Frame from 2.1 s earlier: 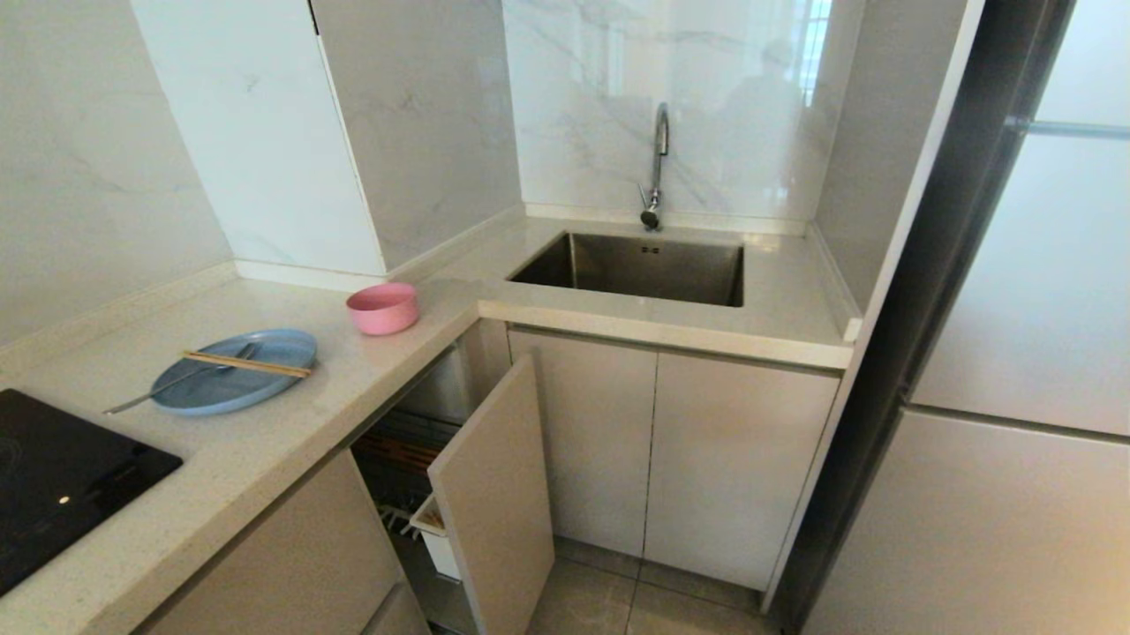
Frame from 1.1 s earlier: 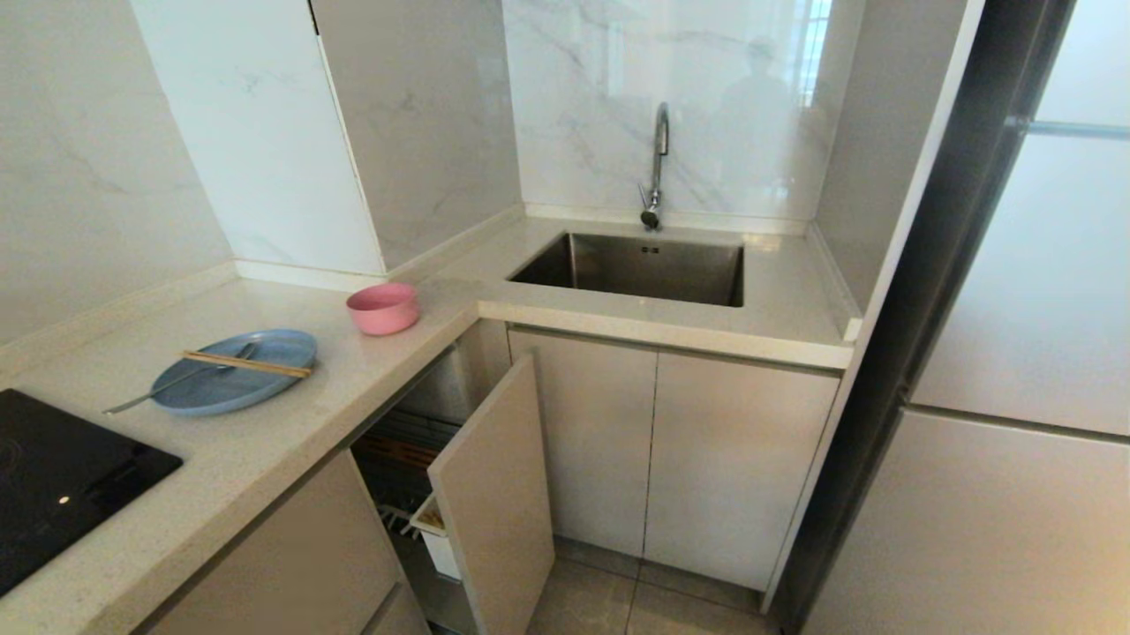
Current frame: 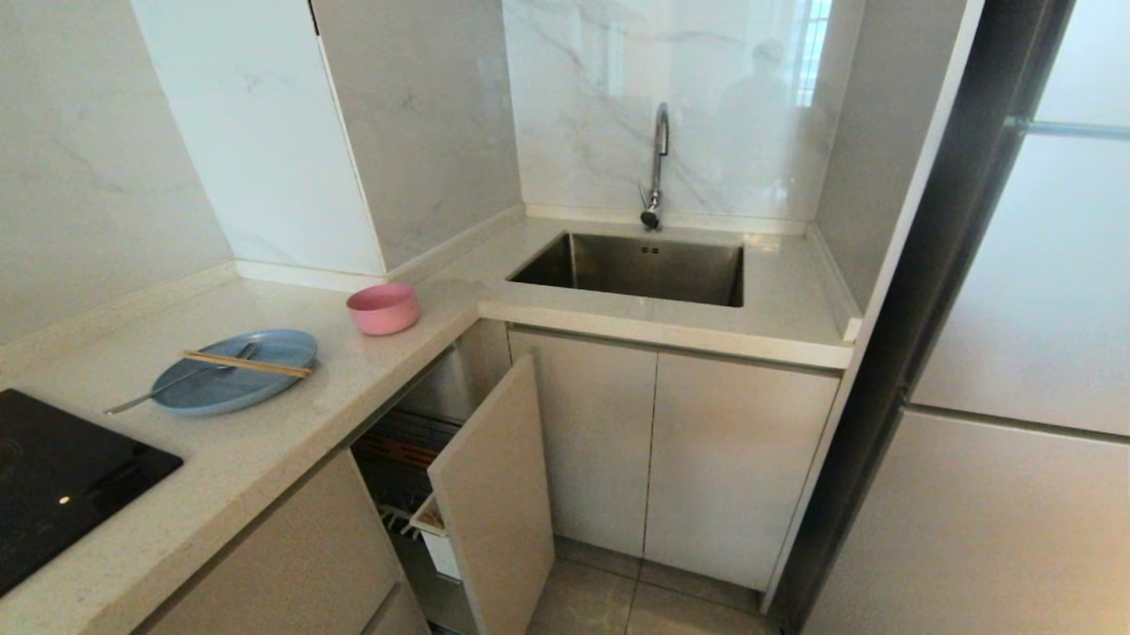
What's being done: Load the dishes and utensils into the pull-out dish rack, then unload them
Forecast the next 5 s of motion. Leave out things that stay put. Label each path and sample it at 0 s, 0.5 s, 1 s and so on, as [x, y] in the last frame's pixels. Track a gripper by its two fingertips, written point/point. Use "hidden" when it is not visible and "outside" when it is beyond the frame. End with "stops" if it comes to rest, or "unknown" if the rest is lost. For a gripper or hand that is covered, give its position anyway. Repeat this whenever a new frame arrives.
robot's left gripper: outside [287, 295]/[289, 295] [389, 370]/[391, 371] [404, 400]/[424, 404] [412, 398]/[460, 406] [426, 406]/[482, 416] [437, 423]/[495, 435] [444, 428]/[502, 441] [457, 431]/[516, 446] [470, 436]/[529, 453] [498, 442]/[557, 463]

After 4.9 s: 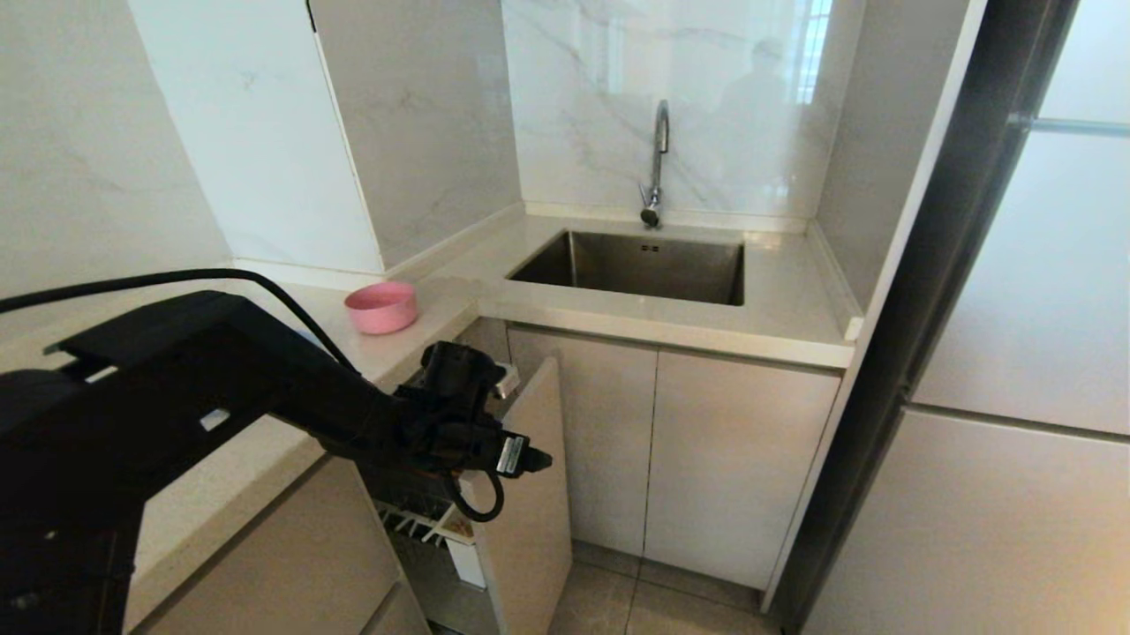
pull-out dish rack drawer: [477, 501] [493, 506] [507, 510] [516, 514] [523, 516] stops
robot's left gripper: [489, 441]/[548, 460] [525, 449]/[585, 473] [556, 458]/[617, 488] [581, 466]/[643, 501] [597, 471]/[659, 509] [621, 483]/[686, 523] [634, 487]/[701, 532] [620, 479]/[688, 521] [591, 468]/[659, 506] [585, 455]/[657, 487] [587, 415]/[651, 441]

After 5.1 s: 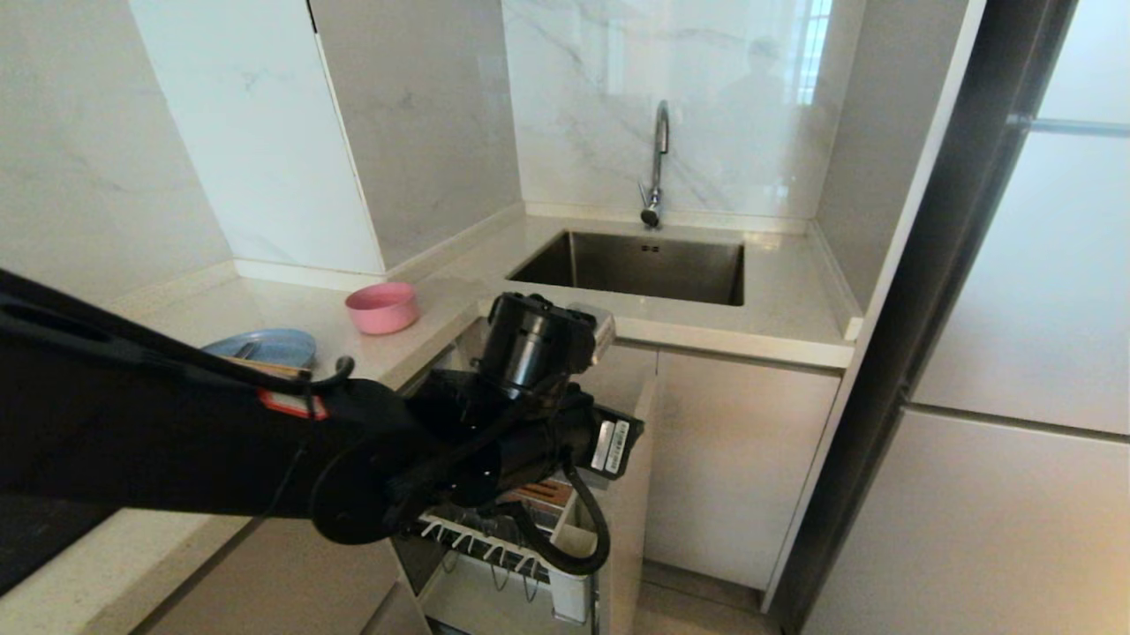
pull-out dish rack drawer: [530, 517] [530, 517] [530, 517] [530, 517] [530, 517] [530, 517] [530, 517] [530, 517] [528, 509] [523, 496] [515, 475]
pink bowl: [381, 309] [381, 309] [381, 309] [381, 309] [381, 309] [381, 309] [381, 309] [381, 309] [373, 296] [354, 273] [324, 241]
robot's left gripper: [582, 400]/[634, 419] [527, 328]/[529, 329] [214, 234]/[217, 234] outside outside outside outside stops

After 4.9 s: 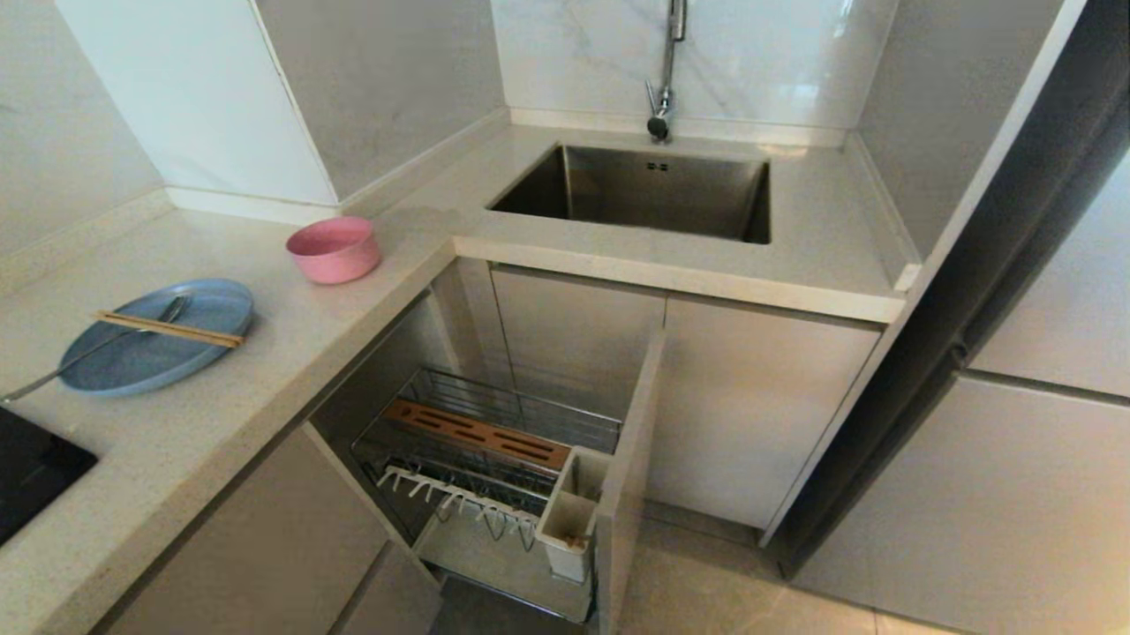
pull-out dish rack drawer: [517, 482] [509, 458] [505, 443] stops
pink bowl: [334, 250] [296, 216] [260, 187] stops
robot's left gripper: outside outside outside outside outside outside outside outside [254, 78]/[256, 78] [287, 109]/[288, 109] [261, 119]/[313, 118]

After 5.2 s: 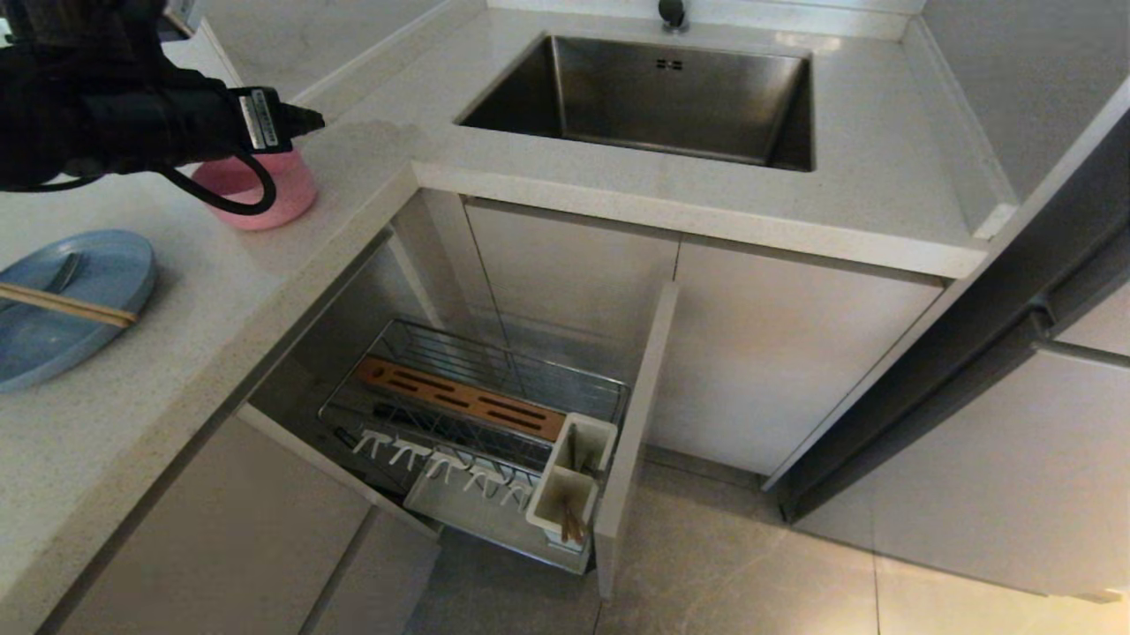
pink bowl: [256, 185] [256, 185] [258, 185] [262, 184] [267, 183] [257, 158] [249, 131] [257, 97] [310, 100] [359, 92] [413, 113]
robot's left gripper: [254, 122]/[320, 123] [266, 144]/[347, 149] [279, 156]/[364, 162] [277, 157]/[362, 165] [312, 162]/[327, 164] [317, 162]/[320, 162] [275, 79]/[278, 79] [287, 39]/[290, 38] outside outside [414, 1]/outside

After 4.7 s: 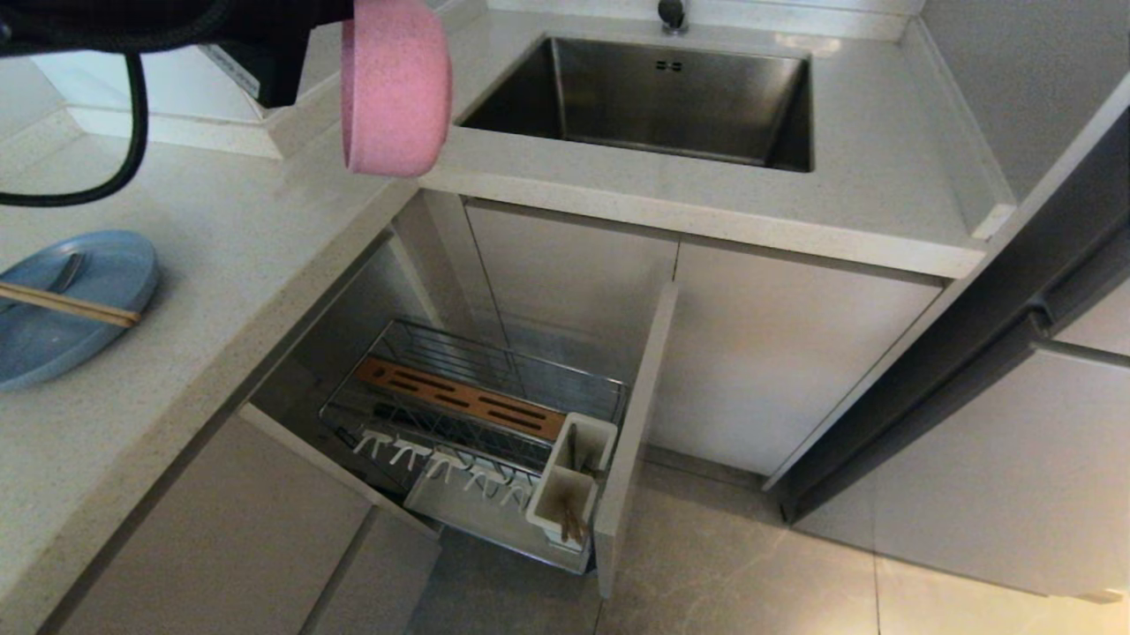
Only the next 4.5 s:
pink bowl: [395, 86] [426, 134] [434, 168] [444, 208] [453, 250] [460, 292] [464, 318] [462, 319] [461, 319] [473, 346]
robot's left gripper: outside [411, 50]/[411, 45] [406, 103]/[406, 100] [435, 161]/[434, 158] [432, 202]/[432, 200] [445, 258]/[445, 256] [439, 284]/[439, 282] [440, 283]/[439, 281] [436, 286]/[436, 283] [455, 309]/[455, 308]

